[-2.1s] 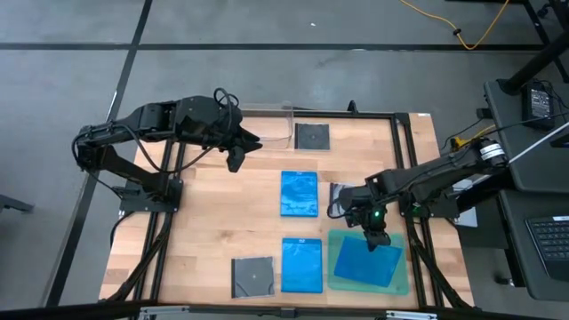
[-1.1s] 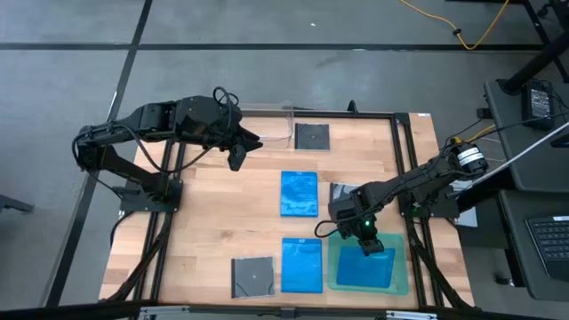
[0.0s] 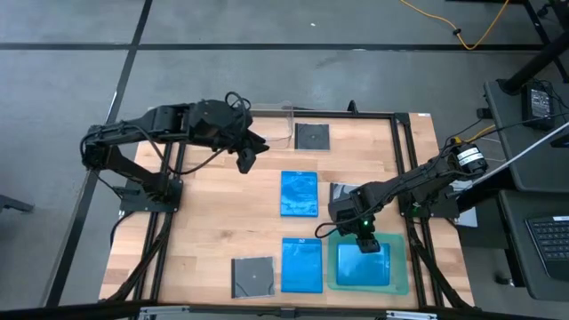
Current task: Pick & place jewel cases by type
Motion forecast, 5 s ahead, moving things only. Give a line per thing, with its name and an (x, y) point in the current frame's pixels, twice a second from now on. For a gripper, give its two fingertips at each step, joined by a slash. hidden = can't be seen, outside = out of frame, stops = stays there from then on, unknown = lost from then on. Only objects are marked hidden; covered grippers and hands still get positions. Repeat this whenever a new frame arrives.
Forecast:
robot's left gripper: (265, 142)/(268, 147) (265, 141)/(268, 147) (265, 141)/(268, 147) (265, 141)/(268, 147) (265, 144)/(267, 150) (264, 149)/(266, 156) (262, 136)/(265, 142) (263, 133)/(268, 138) (260, 142)/(265, 146) (267, 168)/(271, 172) (274, 180)/(278, 183)
robot's right gripper: (364, 252)/(362, 247) (364, 251)/(363, 244) (361, 247)/(360, 240) (353, 229)/(353, 222) (351, 186)/(353, 179) (352, 157)/(354, 149) (337, 160)/(337, 158) (328, 168)/(328, 168) (321, 179)/(321, 179) (322, 192)/(322, 192) (318, 195)/(318, 195)

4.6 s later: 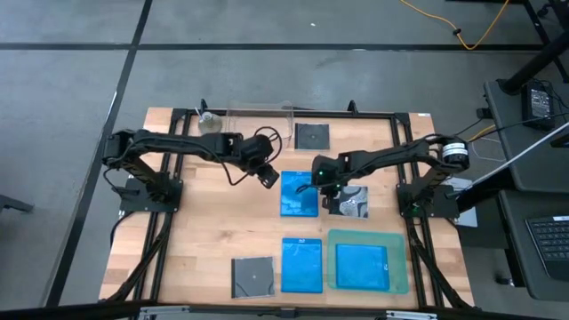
blue Blu-ray case: (299, 194) (297, 193) (296, 193) (296, 193) (296, 192) (297, 191) (297, 191) (298, 187) (299, 180) (296, 162) (290, 154)
robot's left gripper: (270, 172)/(274, 176) (276, 181)/(279, 183) (274, 188)/(277, 189) (269, 189)/(277, 190) (281, 195)/(288, 196) (289, 195)/(296, 196) (290, 195)/(295, 196) (295, 194)/(296, 194) (295, 186)/(296, 186) (293, 170)/(293, 170) (284, 154)/(284, 154)
robot's right gripper: (322, 194)/(322, 194) (317, 195)/(317, 195) (316, 194)/(316, 194) (317, 197)/(317, 197) (315, 197)/(315, 197) (315, 197)/(315, 197) (315, 197)/(315, 197) (316, 197)/(316, 197) (319, 185)/(319, 185) (330, 168)/(330, 168) (352, 154)/(352, 154)

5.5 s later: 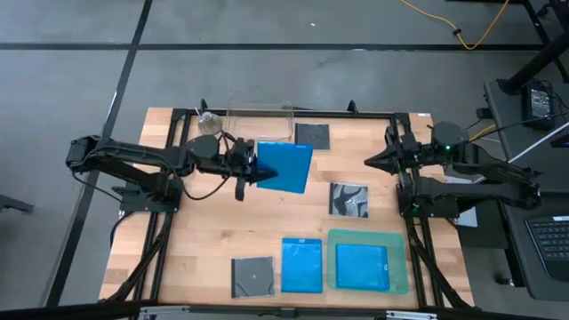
blue Blu-ray case: (284, 167) (283, 173) (282, 180) (281, 176) (278, 167) (274, 162) (269, 163) (273, 167) (279, 173) (284, 178) (286, 175)
robot's left gripper: (277, 173)/(277, 174) (275, 185)/(275, 186) (276, 184)/(276, 184) (277, 182)/(276, 183) (276, 168)/(276, 169) (269, 158)/(269, 159) (264, 156)/(264, 157) (258, 154)/(258, 155) (267, 159)/(267, 160) (276, 171)/(276, 172) (275, 167)/(275, 168)

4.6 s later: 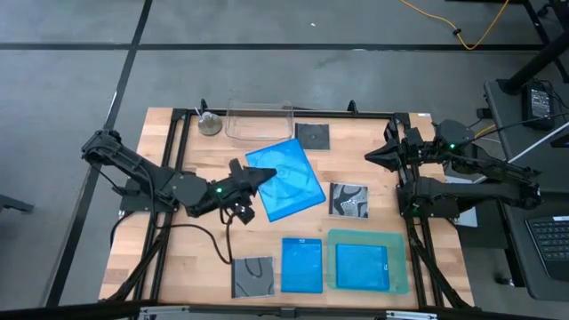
blue Blu-ray case: (285, 180) (286, 175) (283, 175) (277, 170) (280, 173) (282, 172) (286, 179) (295, 180) (304, 187) (313, 193) (315, 174)
robot's left gripper: (276, 171)/(276, 171) (275, 167)/(275, 168) (279, 176)/(279, 177) (276, 179)/(276, 180) (277, 186)/(277, 187) (278, 184)/(278, 184) (282, 187)/(282, 187) (288, 190)/(288, 191) (295, 214)/(295, 214) (304, 199)/(304, 199) (309, 181)/(309, 181)
robot's right gripper: (365, 158)/(365, 157) (365, 158)/(364, 157) (359, 160)/(358, 158) (359, 162)/(359, 161) (360, 165)/(360, 164) (360, 167)/(360, 165) (362, 163)/(362, 162) (364, 166)/(363, 164) (365, 178)/(359, 170) (359, 175)/(353, 168) (347, 166)/(342, 159)

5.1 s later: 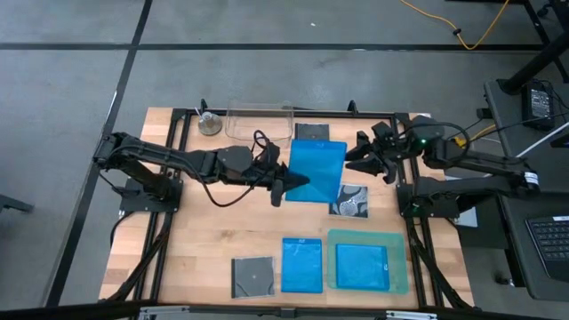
blue Blu-ray case: (316, 171) (315, 164) (316, 160) (317, 160) (317, 162) (329, 196) (369, 216) (383, 236) (378, 250) (372, 255) (367, 259)
robot's left gripper: (308, 179)/(309, 179) (309, 170)/(309, 171) (309, 168)/(309, 168) (310, 170)/(311, 171) (295, 163)/(295, 171) (277, 156)/(278, 164) stops
robot's right gripper: (346, 166)/(341, 159) (338, 166)/(333, 159) (333, 162)/(330, 157) (333, 160)/(331, 158) (332, 160)/(331, 158) (345, 189)/(344, 188) (381, 208)/(381, 206) (388, 227)/(387, 225) (377, 241)/(376, 239) (364, 250)/(363, 248) (365, 252)/(364, 250)

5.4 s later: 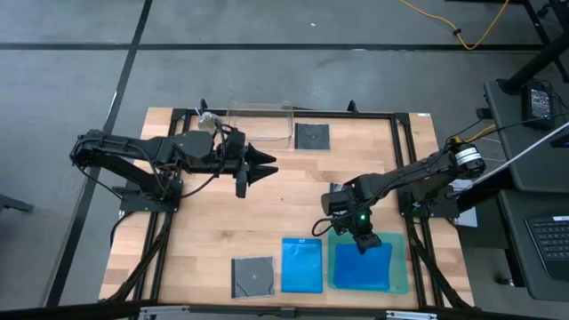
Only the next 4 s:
robot's left gripper: (276, 160)/(278, 169) (276, 160)/(278, 169) (276, 157)/(278, 166) (276, 157)/(278, 165) (276, 157)/(278, 165) (276, 157)/(278, 165) (275, 163)/(277, 171) (288, 190)/(291, 199) (296, 209)/(298, 213)
robot's right gripper: (362, 254)/(361, 252) (366, 255)/(365, 254) (363, 255)/(363, 254) (363, 255)/(362, 251) (367, 254)/(366, 250) (362, 240)/(359, 234) (328, 195)/(328, 187) (340, 153)/(343, 145) (355, 153)/(357, 146)

